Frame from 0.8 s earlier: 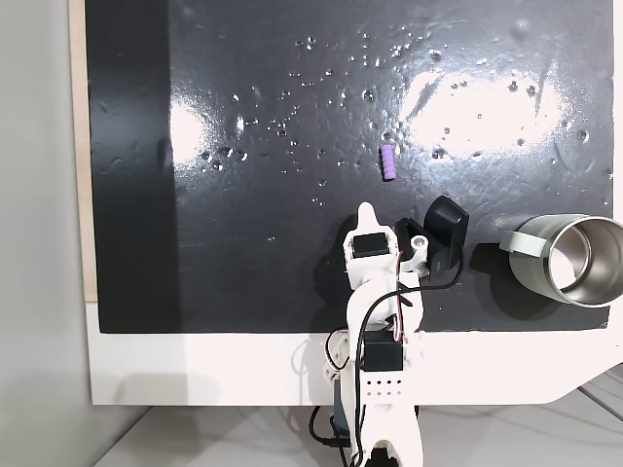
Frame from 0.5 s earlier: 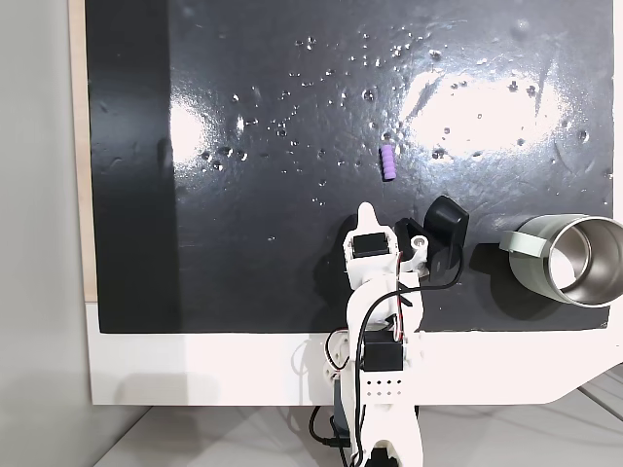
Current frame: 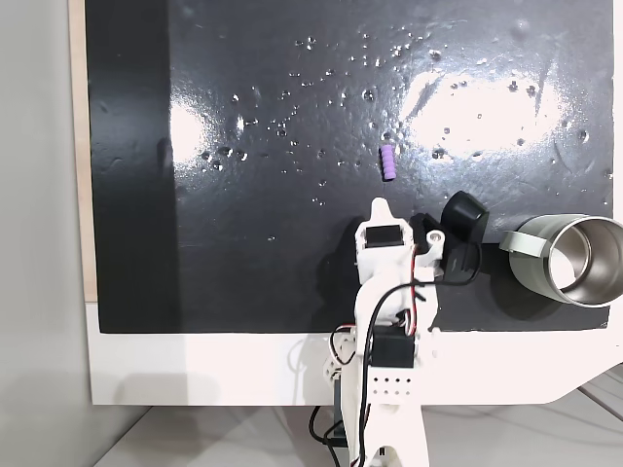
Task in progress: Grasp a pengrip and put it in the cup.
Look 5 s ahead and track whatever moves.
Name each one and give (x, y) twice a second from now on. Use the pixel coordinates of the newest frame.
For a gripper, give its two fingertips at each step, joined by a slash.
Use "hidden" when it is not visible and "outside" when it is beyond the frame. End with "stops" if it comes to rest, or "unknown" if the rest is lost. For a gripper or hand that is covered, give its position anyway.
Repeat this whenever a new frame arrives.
gripper: (390, 196)/(390, 196) (409, 149)/(409, 149) (417, 145)/(415, 143) (422, 142)/(402, 130) (404, 162)/(374, 155) (400, 170)/(375, 167) (402, 158)/(401, 158) (409, 167)/(408, 167) (517, 236)/(516, 236) (603, 293)/(602, 292) outside

